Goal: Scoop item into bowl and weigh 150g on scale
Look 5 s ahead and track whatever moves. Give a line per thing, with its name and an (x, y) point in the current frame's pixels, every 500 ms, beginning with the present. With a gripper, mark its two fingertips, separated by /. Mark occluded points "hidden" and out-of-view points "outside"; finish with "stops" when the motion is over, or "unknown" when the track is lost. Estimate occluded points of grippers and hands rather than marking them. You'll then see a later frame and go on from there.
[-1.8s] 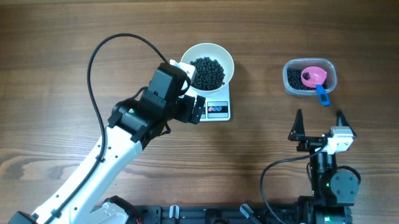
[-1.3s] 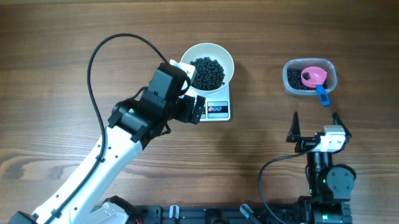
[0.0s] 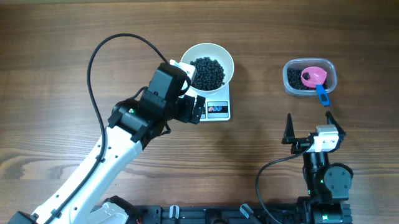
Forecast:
left gripper: (173, 85)/(201, 97) (173, 85)/(201, 97) (173, 85)/(201, 97) (173, 85)/(201, 97) (173, 85)/(201, 97) (173, 85)/(201, 97) (173, 85)/(201, 97) (173, 85)/(201, 97) (172, 85)/(201, 98) (172, 86)/(201, 99) (163, 75)/(192, 86)

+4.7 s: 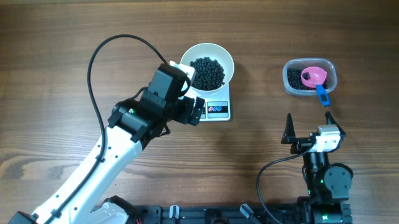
left gripper: (172, 86)/(201, 99) (156, 68)/(186, 78) (124, 58)/(156, 63) (116, 77)/(148, 79) (109, 95)/(141, 93) (104, 108)/(137, 102) (104, 111)/(135, 106) (104, 115)/(135, 110) (106, 119)/(136, 114) stops

